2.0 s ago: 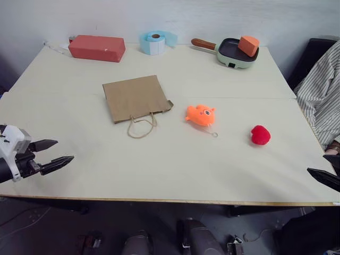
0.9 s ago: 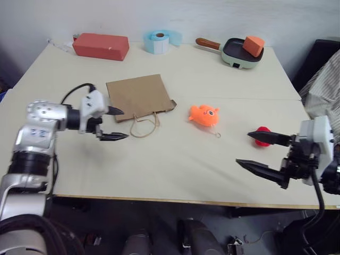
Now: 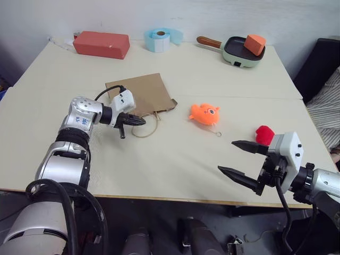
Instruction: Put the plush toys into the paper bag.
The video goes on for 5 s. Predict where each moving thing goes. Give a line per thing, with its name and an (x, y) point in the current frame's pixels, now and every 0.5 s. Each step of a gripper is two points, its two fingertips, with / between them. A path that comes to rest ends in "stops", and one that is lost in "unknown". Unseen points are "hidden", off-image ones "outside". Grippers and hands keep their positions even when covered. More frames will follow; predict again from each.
brown paper bag: (140, 97) (155, 114) (160, 125) (150, 130) (151, 142) (149, 137) (151, 135) (153, 136) (162, 126) (160, 127) (156, 135)
orange plush fish: (205, 114) (203, 114) (200, 113) (196, 113) (194, 112) (193, 112) (193, 112) (193, 112) (199, 113) stops
red plush ball: (265, 135) (263, 135) (259, 133) (255, 131) (252, 130) (251, 130) (251, 130) (251, 130) (257, 133) (259, 133) hidden
left gripper: (144, 121)/(146, 123) (157, 108)/(159, 109) (168, 103)/(170, 104) (143, 70)/(146, 72) (163, 107)/(165, 109) (161, 104)/(163, 106) (157, 105)/(159, 107) (150, 108)/(152, 110) (137, 106)/(139, 108) (129, 98)/(131, 99) (139, 102)/(141, 103)
right gripper: (232, 142)/(217, 167) (211, 137)/(201, 155) (163, 132)/(162, 134) (151, 143)/(150, 147) (132, 148)/(131, 152) (129, 138)/(128, 145) (131, 136)/(129, 144) (135, 142)/(134, 147) (171, 131)/(170, 132) (211, 106)/(209, 108) (198, 106)/(196, 108)

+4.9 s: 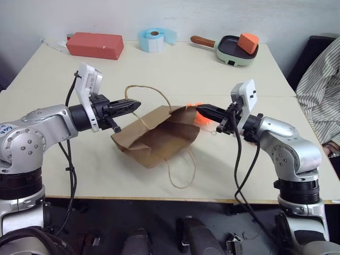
brown paper bag: (156, 135) (155, 133) (155, 130) (156, 127) (155, 125) (149, 125) (143, 126) (137, 125) (131, 127) (120, 142) (136, 134)
orange plush fish: (200, 113) (203, 109) (205, 106) (198, 111) (171, 121) (162, 126) (157, 128) (153, 126) (143, 121) (133, 123) (151, 118)
left gripper: (139, 102)/(141, 104) (138, 101)/(140, 102) (137, 99)/(139, 101) (141, 97)/(143, 98) (146, 95)/(147, 96) (145, 95)/(146, 97) (144, 96)/(145, 98) (141, 97)/(142, 99) (140, 97)/(141, 98) (141, 97)/(143, 99) (143, 96)/(144, 98)
right gripper: (197, 106)/(195, 108) (202, 106)/(198, 111) (207, 106)/(201, 114) (196, 109)/(191, 117) (169, 116)/(164, 126) (165, 118)/(160, 132) (168, 116)/(161, 136) (165, 118)/(158, 133) (149, 121)/(148, 124) (132, 126)/(131, 129) (162, 115)/(159, 121)

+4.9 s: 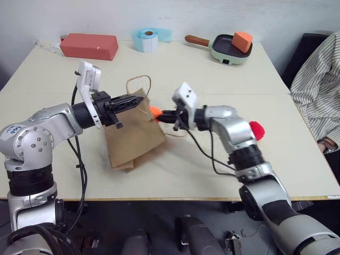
brown paper bag: (134, 134) (144, 132) (144, 131) (145, 132) (147, 135) stops
orange plush fish: (149, 114) (160, 132) (160, 131) (159, 136) (159, 142) stops
left gripper: (142, 97)/(143, 98) (146, 94)/(148, 95) (142, 94)/(145, 96) (130, 101)/(132, 103) (129, 103)/(131, 105) (128, 103)/(131, 104) (127, 102)/(130, 103) (127, 101)/(130, 103) stops
right gripper: (158, 115)/(156, 118) (180, 114)/(168, 131) (180, 107)/(169, 124) (242, 114)/(222, 125) (263, 127)/(246, 134) (261, 124)/(246, 130) (256, 118)/(242, 123) (255, 121)/(240, 125) (258, 128)/(243, 134) (258, 128)/(250, 132) (257, 125)/(252, 128)

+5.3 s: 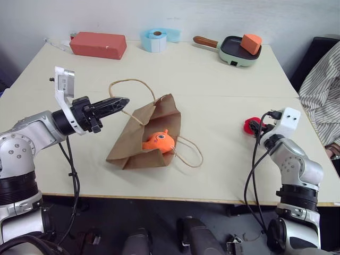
brown paper bag: (147, 135) (144, 135) (139, 136) (135, 137) (134, 138) (135, 137) (155, 123) (171, 112) (168, 114) (158, 122) (147, 134)
orange plush fish: (159, 142) (158, 141) (154, 138) (152, 136) (151, 136) (152, 135) (165, 124) (175, 115) (173, 116) (164, 124) (153, 136)
red plush ball: (253, 126) (224, 117) hidden hidden hidden hidden hidden (165, 109) (162, 113) (152, 120) (142, 131)
left gripper: (127, 98)/(130, 100) (127, 98)/(130, 100) (131, 97)/(133, 98) (134, 96)/(136, 97) (133, 96)/(135, 98) (131, 96)/(133, 97) (143, 78)/(145, 80) (150, 66)/(153, 69) (138, 77)/(146, 84) (127, 82)/(138, 96) (113, 94)/(125, 108)
right gripper: (253, 121)/(249, 124) (227, 112)/(224, 115) (168, 108)/(165, 115) (163, 122)/(161, 129) (187, 140)/(185, 142) (177, 130)/(176, 131) (194, 109)/(192, 111) (206, 93)/(203, 95) (200, 90)/(193, 98) (205, 94)/(195, 108) (211, 102)/(202, 117)

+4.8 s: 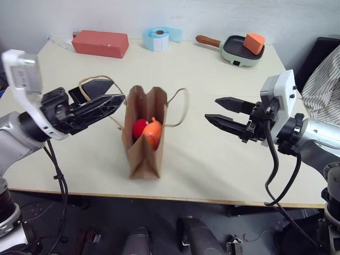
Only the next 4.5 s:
brown paper bag: (145, 131) (150, 137) (151, 138) (151, 139) (152, 138) (164, 133) (173, 131) (198, 155) (203, 152) (206, 150)
orange plush fish: (152, 133) (154, 139) (156, 139) (156, 139) (155, 137) (165, 133) (173, 134) (195, 156) (201, 154) (203, 152)
red plush ball: (141, 129) (144, 133) (146, 133) (148, 133) hidden hidden hidden hidden hidden hidden
left gripper: (114, 81)/(125, 96) (112, 112)/(124, 126) (104, 126)/(115, 144) (144, 148)/(157, 169) (149, 150)/(166, 169) (156, 150)/(168, 160) (155, 145)/(157, 147) (168, 140)/(169, 142) (149, 133)/(148, 146) (119, 129)/(116, 150)
right gripper: (215, 100)/(205, 115) (207, 105)/(197, 120) (206, 128)/(199, 140) (171, 146)/(169, 148) (161, 154)/(160, 156) (163, 154)/(161, 156) (171, 157)/(169, 159) (246, 168)/(244, 171) (257, 159)/(251, 173) (273, 149)/(267, 175)

